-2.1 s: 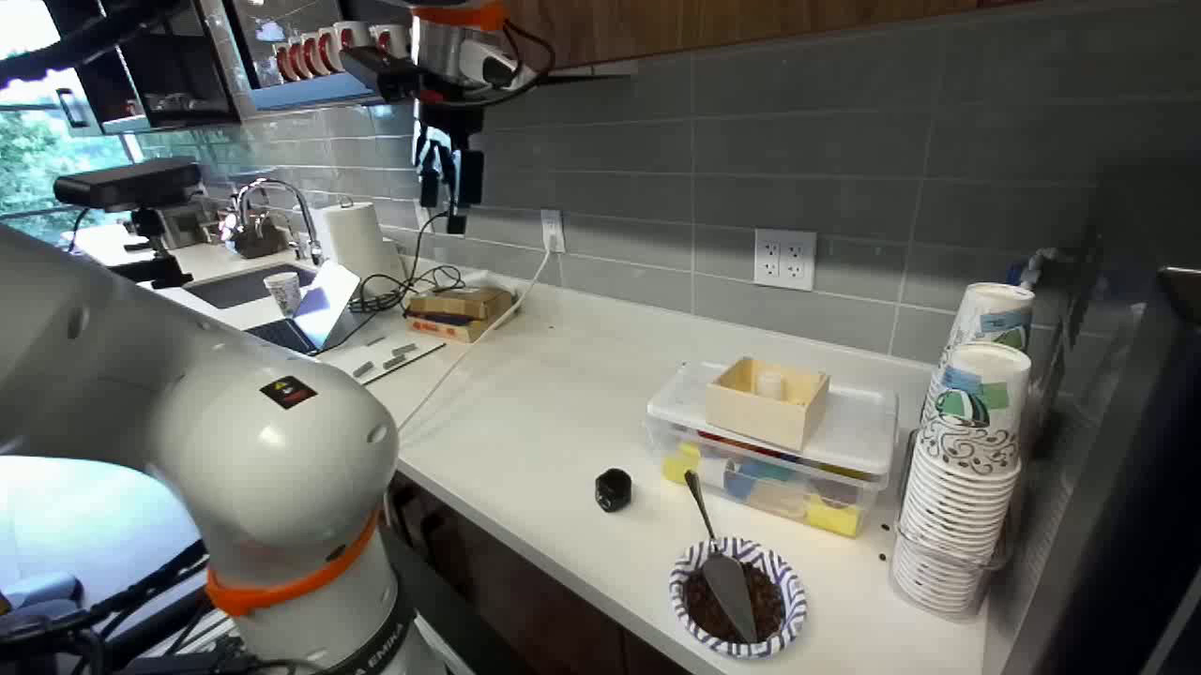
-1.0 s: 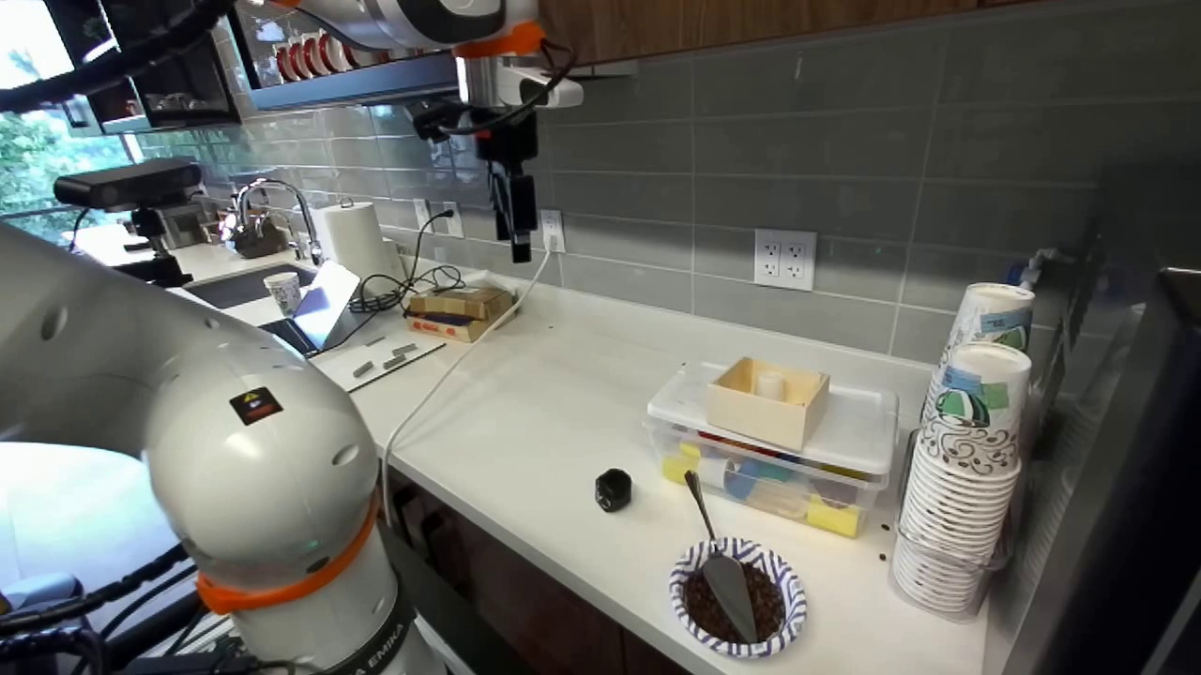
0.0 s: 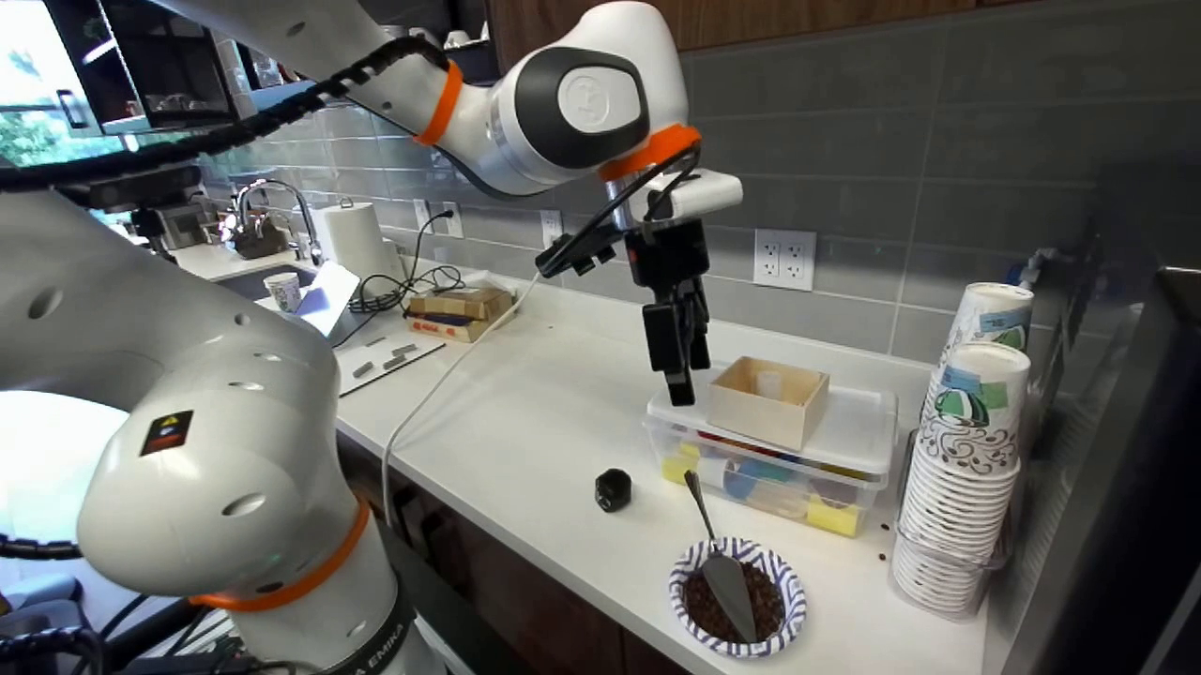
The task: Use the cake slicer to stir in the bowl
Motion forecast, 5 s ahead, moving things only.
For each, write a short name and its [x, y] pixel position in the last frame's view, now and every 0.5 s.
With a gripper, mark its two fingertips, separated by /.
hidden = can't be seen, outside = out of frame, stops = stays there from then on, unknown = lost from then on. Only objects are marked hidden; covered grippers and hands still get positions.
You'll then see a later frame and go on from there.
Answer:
gripper: [687, 402]/[701, 370] [679, 499]/[728, 466] [640, 530]/[710, 515] [671, 505]/[736, 487] [677, 508]/[739, 489] [677, 492]/[739, 476] [675, 492]/[738, 477] [664, 487]/[729, 480] [661, 499]/[727, 500] stops

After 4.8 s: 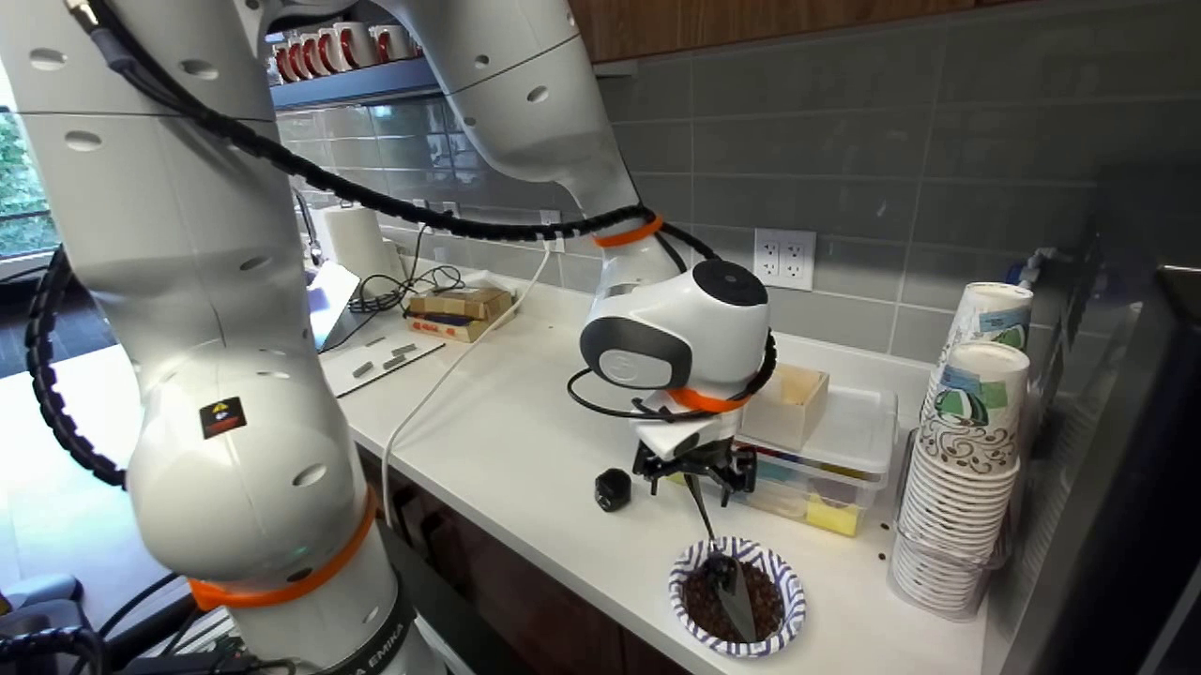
metal cake slicer: [723, 566] [723, 566] [723, 566] [707, 564] [709, 561] [723, 559] [733, 547] [738, 533] [729, 524] [720, 533] [710, 543]
gripper: [655, 490]/[719, 500] [656, 489]/[718, 497] [662, 496]/[715, 503] [691, 494]/[707, 497] [700, 497]/[702, 498] [714, 491]/[715, 491] [730, 485]/[732, 485] [737, 448]/[738, 449] [740, 429]/[742, 430] [717, 428]/[719, 429] [712, 441]/[714, 442]

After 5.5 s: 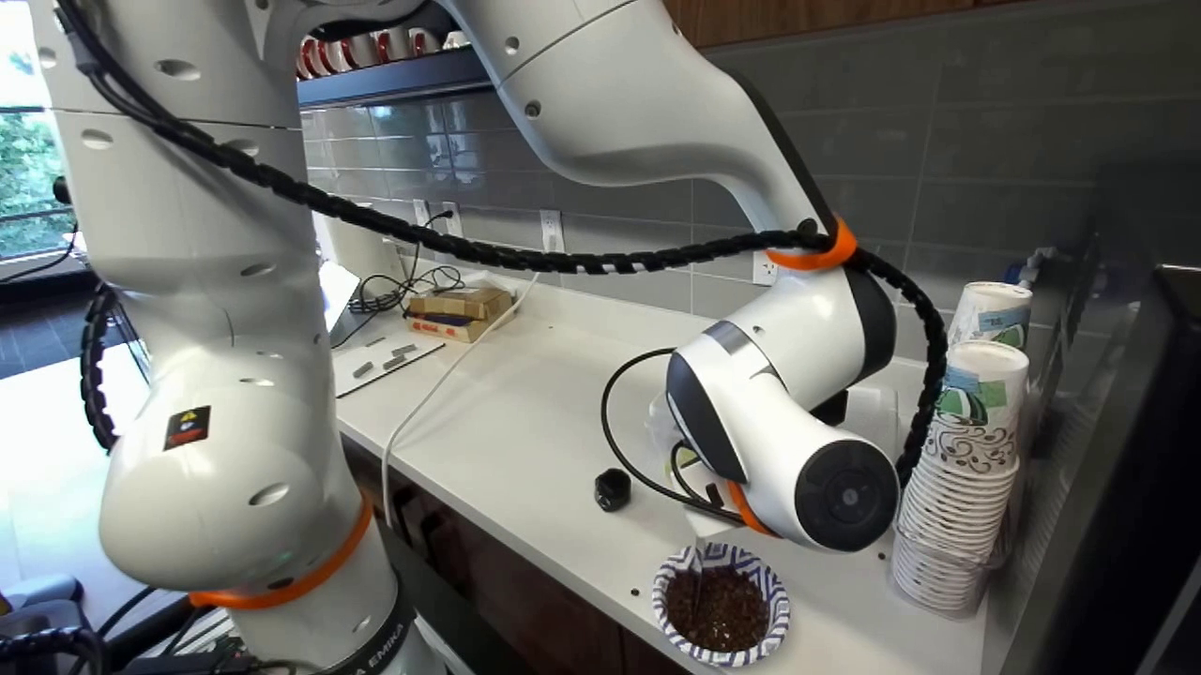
metal cake slicer: [700, 555] [724, 547] [752, 538] [776, 534] [785, 539] [770, 543] [745, 538] [742, 534] [758, 533] [781, 532] [776, 528]
patterned paper bowl of coffee beans: [723, 604] [746, 597] [768, 593] stops
gripper: [715, 451]/[716, 452] [733, 440]/[735, 440] [757, 434]/[759, 434] [785, 427]/[787, 427] [795, 440]/[797, 440] [771, 449]/[773, 449] [755, 448]/[757, 449] [756, 444]/[758, 445] [773, 427]/[775, 428] [783, 430]/[785, 430] [777, 445]/[779, 445]

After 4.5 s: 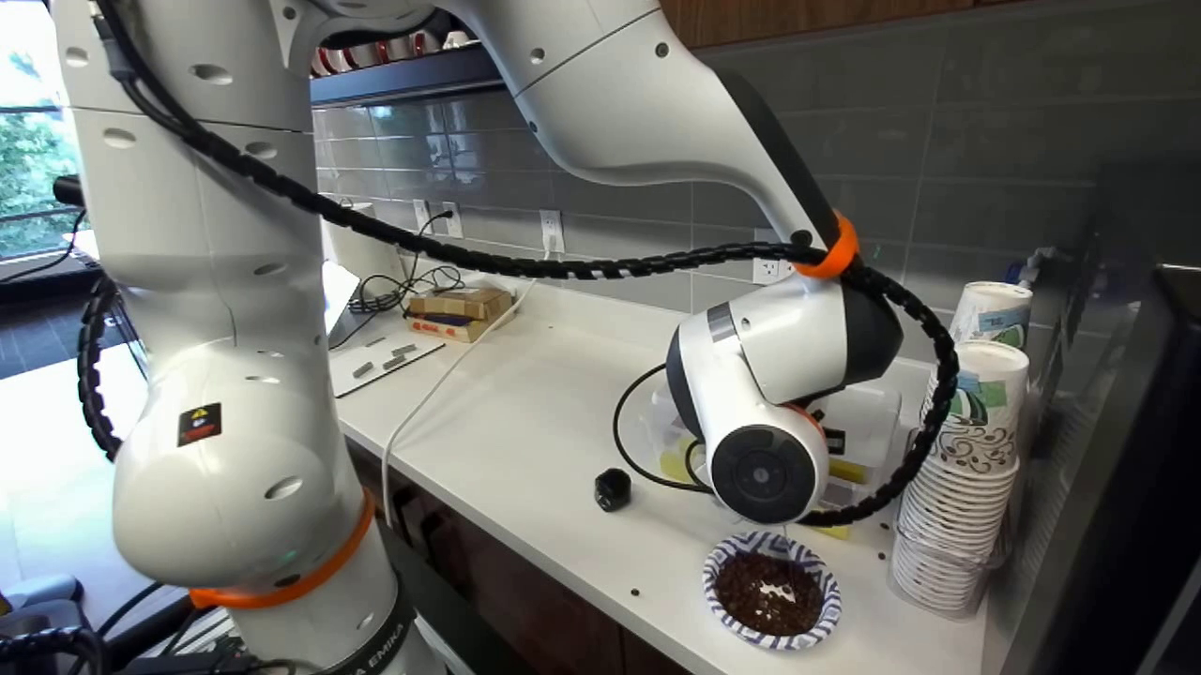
metal cake slicer: [781, 533] [777, 529] [756, 527] [734, 529] [720, 524] [736, 520] [748, 524] [745, 525] [733, 524] [721, 523] [735, 527]
patterned paper bowl of coffee beans: [771, 589] [772, 588] [753, 585] [743, 583] stops
gripper: [784, 429]/[786, 429] [777, 444]/[780, 444] [761, 448]/[763, 448] [743, 446]/[745, 447] [728, 433]/[730, 433] [745, 412]/[747, 412] [758, 418]/[760, 419] [734, 431]/[736, 432] [709, 431]/[711, 431] [725, 412]/[727, 412] [750, 403]/[751, 403]

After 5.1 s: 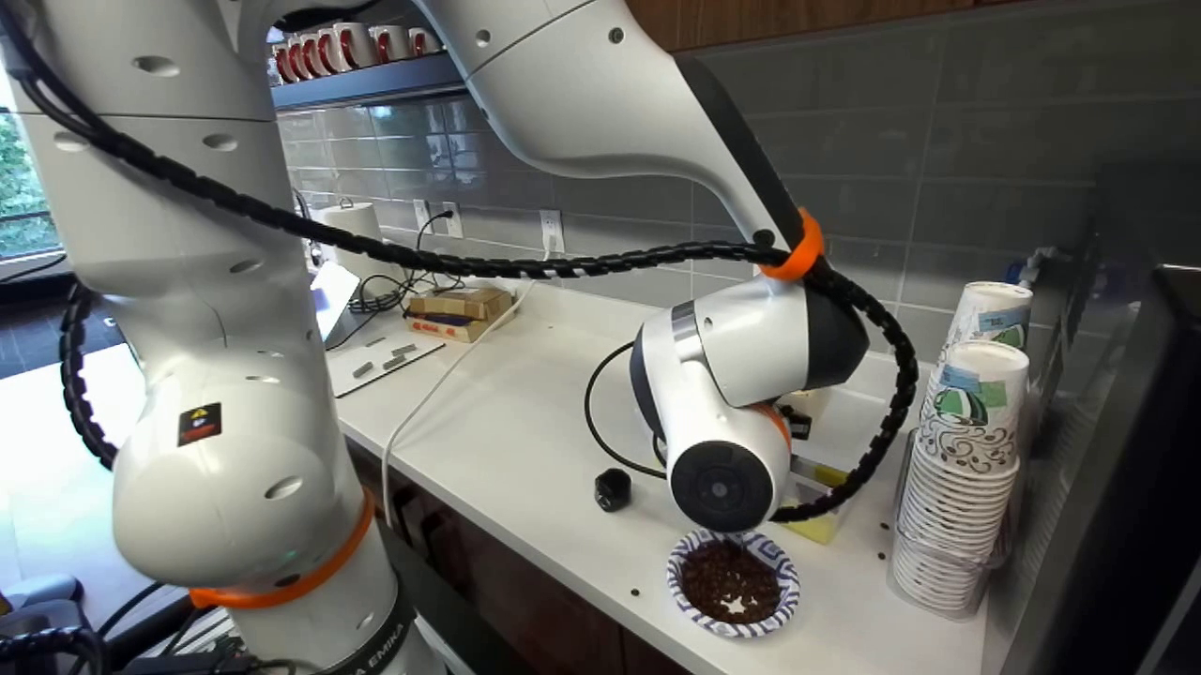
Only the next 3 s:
metal cake slicer: [738, 527] [748, 530] [741, 534] [731, 535] [722, 534] [719, 533] [722, 559]
gripper: [752, 403]/[754, 404] [767, 407]/[769, 408] [757, 423]/[759, 423] [728, 426]/[730, 426] [711, 424]/[713, 424] [702, 426]/[705, 426] [697, 426]/[734, 424]

